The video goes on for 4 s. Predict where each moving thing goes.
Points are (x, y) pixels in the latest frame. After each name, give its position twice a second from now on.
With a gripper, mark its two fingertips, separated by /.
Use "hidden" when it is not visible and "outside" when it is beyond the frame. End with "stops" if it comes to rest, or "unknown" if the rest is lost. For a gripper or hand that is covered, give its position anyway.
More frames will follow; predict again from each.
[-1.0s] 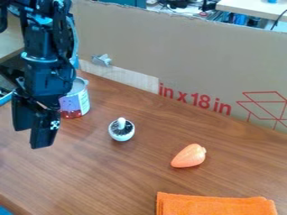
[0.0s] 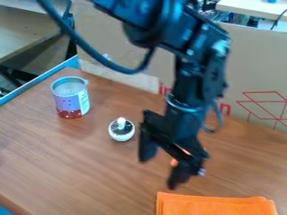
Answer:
orange cloth: (215, 206) (215, 206) (201, 205) (165, 201) (129, 197) (97, 183) (73, 180) stops
black robot gripper: (145, 160)/(174, 187) outside outside outside outside (78, 190)/(99, 213) (53, 193)/(72, 213) (73, 171)/(91, 200) (84, 157)/(102, 192)

